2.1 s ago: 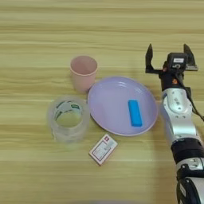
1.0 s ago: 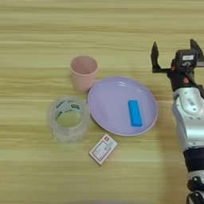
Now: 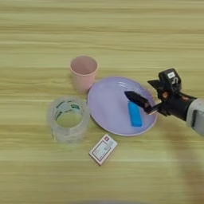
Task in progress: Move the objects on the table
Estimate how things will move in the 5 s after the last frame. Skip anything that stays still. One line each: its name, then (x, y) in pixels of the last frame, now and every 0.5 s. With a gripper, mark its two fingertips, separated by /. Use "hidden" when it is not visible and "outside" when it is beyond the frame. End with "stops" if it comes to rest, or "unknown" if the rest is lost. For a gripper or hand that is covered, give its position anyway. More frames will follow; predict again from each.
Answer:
blue rectangular block: (135, 113) (135, 114) (136, 114) (136, 115) (135, 115) (135, 114) (143, 103) (155, 90) (166, 88) (174, 93) (176, 96)
purple plate: (123, 106) (124, 106) (126, 106) stops
black two-finger gripper: (124, 92)/(148, 81) (123, 102)/(145, 90) (121, 113)/(143, 99) (119, 123)/(141, 108) (121, 120)/(138, 107) (124, 117)/(136, 107) (135, 104)/(145, 96) (147, 88)/(158, 83) (160, 85)/(170, 81) (168, 90)/(178, 87) (167, 91)/(181, 87)

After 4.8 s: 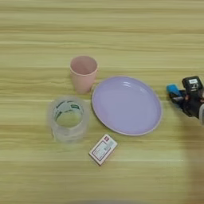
purple plate: (127, 106) (127, 106) (127, 106) (127, 106) (128, 105) (128, 104) (130, 100) (132, 95) (133, 93) stops
black two-finger gripper: (169, 93)/(179, 91) (163, 87)/(183, 81) (143, 83)/(166, 75) (125, 87)/(149, 75) (116, 97)/(138, 83) (118, 99)/(140, 86) (122, 92)/(145, 80) (126, 85)/(150, 74) (130, 94)/(149, 78) (128, 124)/(139, 97) (111, 143)/(118, 112)

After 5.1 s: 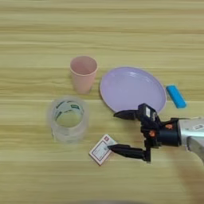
purple plate: (133, 93) (133, 93) (133, 93) (134, 92) (136, 91) stops
small red and white box: (103, 149) (103, 148) (102, 146) (107, 139) (119, 125) (124, 120) stops
black two-finger gripper: (107, 147)/(113, 115) (99, 149)/(105, 117) (91, 152)/(97, 118) (91, 146)/(99, 113) (104, 127)/(114, 98) (111, 118)/(123, 90) (109, 103)/(127, 79) (101, 86)/(121, 67) (92, 89)/(111, 70) (84, 91)/(101, 71) (79, 87)/(97, 68)

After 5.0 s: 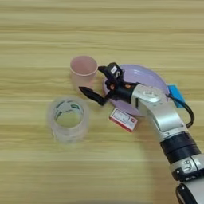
pink cup: (84, 74) (81, 74) (80, 74) (79, 74) (79, 74) (80, 73) (81, 72) (93, 62) (107, 55) (130, 60) (139, 69)
black two-finger gripper: (79, 87)/(97, 68) (75, 87)/(93, 69) (72, 87)/(91, 69) (71, 85)/(90, 68) (71, 83)/(89, 68) (72, 83)/(89, 70) (73, 82)/(90, 70) (84, 72)/(101, 62) (96, 65)/(115, 57) (118, 68)/(138, 62) (127, 77)/(147, 70)

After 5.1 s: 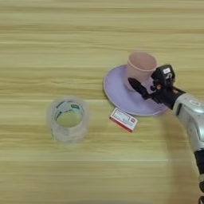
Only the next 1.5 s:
black two-finger gripper: (128, 78)/(148, 72) (130, 92)/(149, 81) (132, 105)/(150, 91) (133, 113)/(150, 96)

